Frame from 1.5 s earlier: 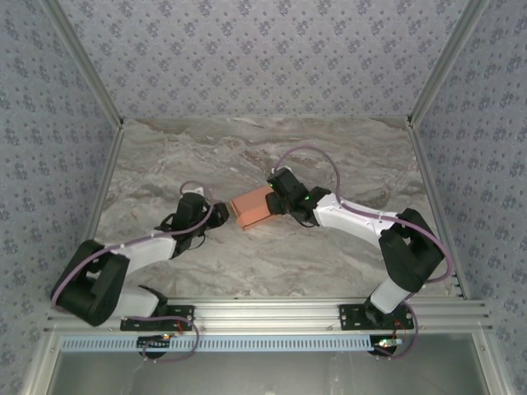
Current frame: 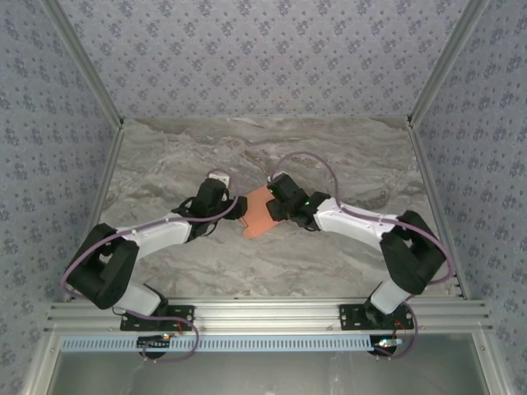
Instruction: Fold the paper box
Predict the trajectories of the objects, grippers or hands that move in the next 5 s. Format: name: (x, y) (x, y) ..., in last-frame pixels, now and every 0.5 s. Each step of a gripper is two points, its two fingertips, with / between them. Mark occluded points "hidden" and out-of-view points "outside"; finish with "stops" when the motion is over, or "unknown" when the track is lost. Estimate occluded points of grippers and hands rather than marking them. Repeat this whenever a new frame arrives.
orange paper box: (261, 211) (265, 210) (268, 212) (269, 212) (269, 209) (269, 206) (271, 204) stops
robot's left gripper: (223, 200)/(242, 201) (239, 195)/(255, 195) (246, 219)/(260, 217) (243, 208)/(256, 207) (247, 208)/(254, 207) (249, 205)/(253, 204) (254, 205)/(259, 203) (258, 207)/(263, 205) (256, 208)/(264, 206) (248, 217)/(264, 223) (259, 214)/(277, 227)
robot's right gripper: (274, 206)/(289, 200) (288, 225)/(303, 218) (298, 226)/(313, 225) (289, 221)/(300, 223) (283, 216)/(289, 218) (284, 208)/(285, 208) (284, 202)/(284, 202) (278, 199)/(279, 200) (272, 200)/(274, 201) stops

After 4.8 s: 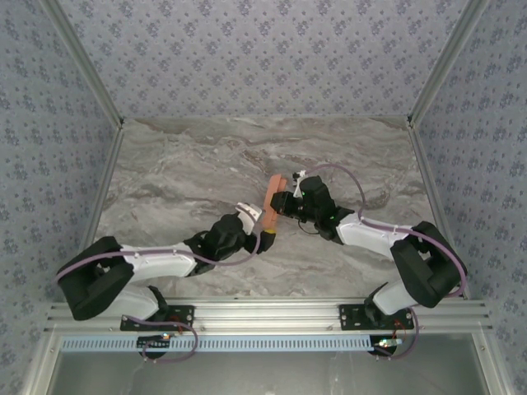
orange paper box: (274, 203) (274, 202) (275, 202) (275, 201) (277, 199) (278, 198) (279, 197) (282, 209) (282, 214) stops
robot's left gripper: (255, 218)/(273, 230) (263, 213)/(279, 225) (264, 210)/(279, 220) (264, 207)/(279, 216) (265, 206)/(275, 213) (263, 204)/(271, 211) (263, 196)/(268, 204) (265, 208)/(266, 217) stops
robot's right gripper: (271, 199)/(273, 200) (271, 199)/(273, 200) (272, 198)/(274, 199) (272, 198)/(274, 199) (274, 197)/(281, 199) (296, 188)/(308, 190) (306, 191)/(319, 184) (312, 196)/(323, 186) (311, 200)/(316, 195) (308, 202)/(310, 200) (310, 199)/(310, 199)

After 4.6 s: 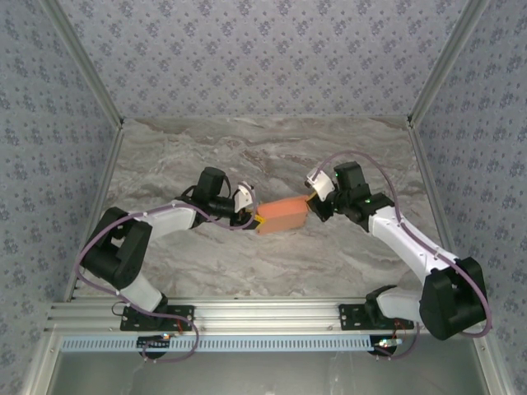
robot's left gripper: (264, 211)/(265, 220) (266, 209)/(267, 219) (268, 211)/(269, 221) (268, 209)/(269, 220) (266, 207)/(269, 220) (262, 200)/(268, 215) (254, 200)/(259, 209) (257, 205)/(257, 205) (260, 200)/(260, 200) stops

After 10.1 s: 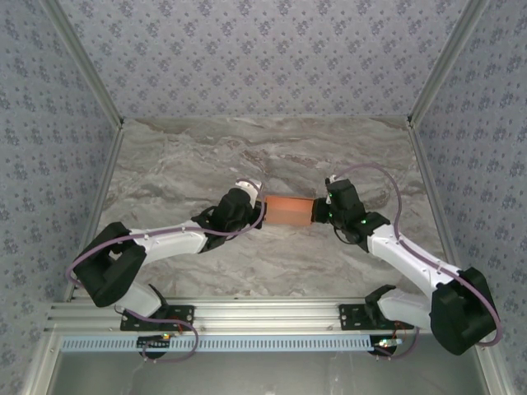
robot's left gripper: (264, 203)/(264, 203) (264, 203)/(264, 203) (263, 204)/(263, 204) (254, 204)/(263, 207) (248, 193)/(263, 198) (256, 188)/(270, 192) (257, 195)/(269, 198) stops
robot's right gripper: (316, 205)/(316, 205) (315, 205)/(316, 205) (315, 207)/(316, 207) (316, 207)/(316, 207) (316, 207)/(317, 208) (316, 207)/(316, 207) (315, 206)/(316, 206) (312, 209)/(320, 208) (306, 203)/(320, 202) (312, 196)/(326, 195) (310, 199)/(322, 199)

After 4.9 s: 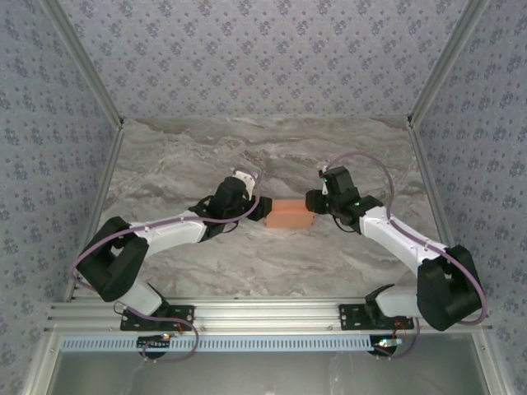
robot's right gripper: (310, 199)/(322, 199) (309, 200)/(319, 200) (307, 201)/(317, 201) (307, 202)/(317, 202) (304, 202)/(317, 202) (308, 207)/(319, 208) (308, 209)/(314, 210) (309, 208)/(313, 209) (310, 204)/(321, 207) (305, 209)/(315, 211) (305, 201)/(311, 202)

